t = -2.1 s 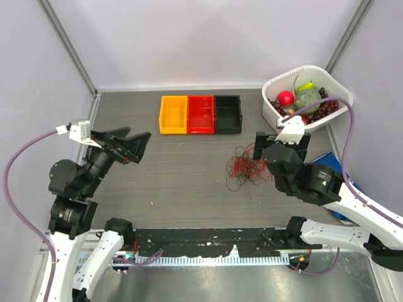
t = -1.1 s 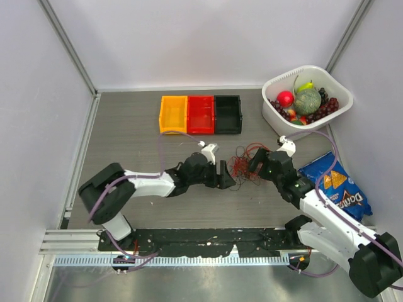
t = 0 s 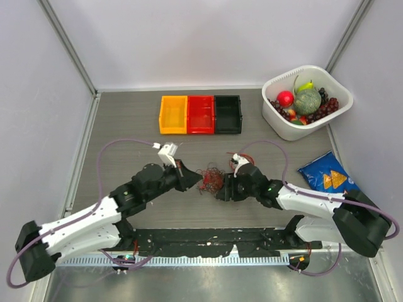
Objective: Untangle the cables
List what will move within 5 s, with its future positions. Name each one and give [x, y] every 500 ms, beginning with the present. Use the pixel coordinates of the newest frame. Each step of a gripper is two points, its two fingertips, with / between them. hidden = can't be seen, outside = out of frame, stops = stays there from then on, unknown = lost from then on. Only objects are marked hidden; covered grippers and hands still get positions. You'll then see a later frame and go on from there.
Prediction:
tangle of red and black cables: [220, 177] [210, 181] [207, 185] [216, 184] [218, 183] [219, 183] stops
thin black cable: [208, 177] [195, 177] [195, 169] [181, 132] [194, 135] [188, 146] [180, 142] [181, 141] [154, 134] [125, 129] [115, 130]
thin black cable: [213, 176] [207, 178] [203, 178] [210, 168] [212, 166] [211, 169] [210, 167] [209, 167] [215, 166] [221, 163] [230, 161]
thin red cable: [212, 181] [203, 183] [198, 186] [207, 185] stops
robot's left gripper: [200, 175]/[200, 175] [182, 173]/[183, 173] [190, 157]/[190, 157] [164, 108]/[164, 108] [177, 113]/[177, 113] [177, 126]/[177, 126] [167, 119]/[167, 119] [166, 117]/[166, 117] [117, 108]/[118, 108] [74, 111]/[75, 111] [61, 112]/[61, 112]
robot's right gripper: [217, 196]/[226, 195] [209, 182]/[222, 176] [199, 183]/[211, 181] [217, 177]/[231, 177] [221, 178]/[236, 173] [200, 176]/[210, 166] [208, 168]/[223, 162] [195, 182]/[205, 173] [223, 176]/[224, 175] [251, 179]/[251, 179] [265, 178]/[266, 178]

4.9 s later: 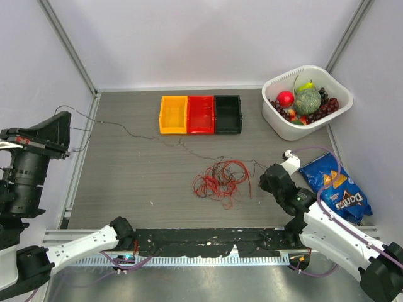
thin black cable: [117, 129] [111, 131] [71, 138] [56, 148] [97, 162] [138, 175] [167, 184] [172, 182] [174, 177] [173, 164] [173, 141]
thin black cable: [230, 161] [230, 160] [253, 164] [270, 168] stops
robot's left gripper: [68, 111]/[69, 111] [46, 116]/[46, 116] [53, 120]/[53, 119] [27, 122]/[27, 122] [133, 124]/[134, 124] [163, 164]/[163, 164] [163, 176]/[165, 176] [158, 181]/[179, 176] [166, 178]/[183, 175] [173, 156]/[174, 156] [176, 115]/[177, 115]
robot's right gripper: [262, 177]/[262, 177] [269, 177]/[269, 178] [274, 176]/[274, 176] [273, 174]/[273, 174] [235, 176]/[250, 176] [221, 180]/[236, 176] [203, 187]/[217, 181] [203, 189]/[216, 184] [202, 191]/[215, 185] [201, 190]/[213, 184] [213, 182]/[225, 178]

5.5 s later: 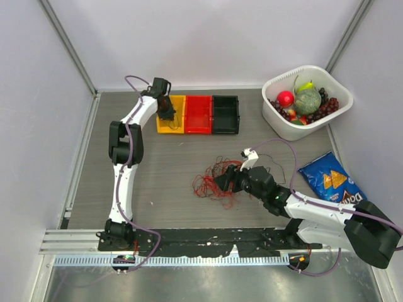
thin black cable: [268, 169] [268, 169] [268, 169] [268, 169] [268, 169] [266, 169] [262, 169] [257, 168] [221, 157] [190, 159] [191, 152]
robot's left gripper: [173, 119]/[173, 118] [170, 115]/[170, 115] [168, 116]/[176, 112] [159, 106]/[175, 97] [178, 147]/[196, 143] [173, 179]/[189, 177] [170, 187]/[182, 185] [164, 186]/[176, 185] [152, 177]/[163, 176] [124, 176]/[137, 175] [134, 177]/[147, 174]
robot's right gripper: [214, 179]/[226, 177] [214, 180]/[225, 178] [214, 180]/[225, 178] [214, 180]/[225, 178] [220, 178]/[232, 177] [254, 160]/[270, 166] [261, 168]/[275, 173] [268, 162]/[268, 162] [210, 141]/[211, 141] [176, 160]/[176, 160] [219, 105]/[219, 105]

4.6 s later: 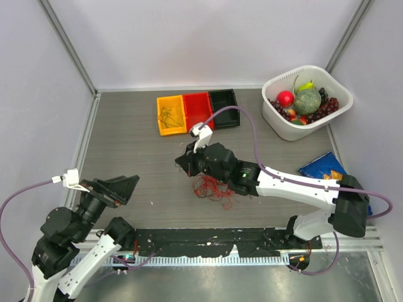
thin black cable: [187, 159] [188, 152] [170, 159] [172, 187] [174, 187] [172, 187] [171, 185] [176, 157] [171, 115] stops
robot's left gripper: [125, 176]/[137, 175] [134, 177]/[147, 174] [117, 179]/[129, 177] [129, 184]/[149, 173] [152, 189]/[174, 183] [163, 184]/[184, 181] [168, 182]/[179, 181] [174, 159]/[174, 158] [167, 113]/[168, 112] [169, 120]/[169, 119] [164, 119]/[168, 117]
robot's right gripper: [177, 159]/[177, 159] [220, 102]/[220, 102] [163, 152]/[163, 151] [165, 168]/[177, 162] [210, 153]/[222, 151] [212, 149]/[223, 148] [211, 151]/[222, 149] [211, 150]/[222, 149] [212, 151]/[222, 149] [210, 155]/[221, 154] [207, 154]/[218, 153]

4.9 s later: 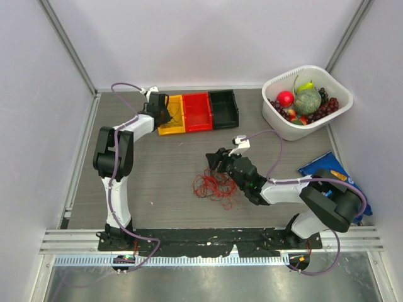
tangle of red and black cables: [221, 181] [221, 181] [221, 181] [221, 181] [221, 181] [219, 178] [220, 174] [224, 173] [229, 173] stops
thin red cable: [207, 185] [207, 185] [207, 185] [207, 185] [207, 185] [207, 175] [193, 146] [177, 144] [163, 153] [159, 164] [169, 176]
robot's left gripper: [165, 118]/[166, 117] [160, 111]/[172, 107] [171, 149]/[184, 145] [184, 181]/[194, 179] [193, 179]/[197, 178] [198, 168]/[198, 168] [183, 124]/[183, 124] [125, 74]/[125, 74] [123, 72]/[124, 71] [157, 145]/[157, 144] [134, 172]/[153, 163]
robot's right gripper: [207, 154]/[218, 153] [207, 156]/[217, 154] [208, 155]/[218, 154] [210, 179]/[219, 176] [207, 181]/[215, 178] [200, 183]/[206, 181] [209, 175]/[211, 175] [216, 173]/[217, 174] [234, 173]/[235, 173] [231, 171]/[232, 171] [230, 171]/[231, 171]

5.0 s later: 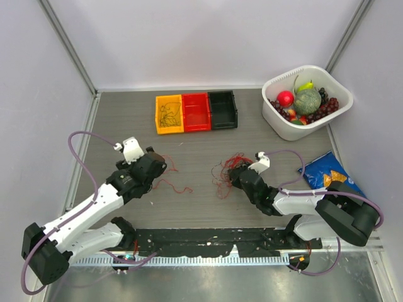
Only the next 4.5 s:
thin red cable: [168, 176] [169, 175] [171, 171] [189, 141] [197, 119] [195, 105] [196, 92] [201, 115] [199, 117] [198, 117]
robot's left gripper: [134, 172]/[153, 163] [129, 184]/[148, 171] [149, 175]/[150, 175] [175, 125]/[175, 124] [188, 104]/[189, 104] [185, 85]/[185, 85] [187, 76]/[188, 76] [198, 111]/[199, 111] [195, 112]/[196, 112] [186, 113]/[199, 113]

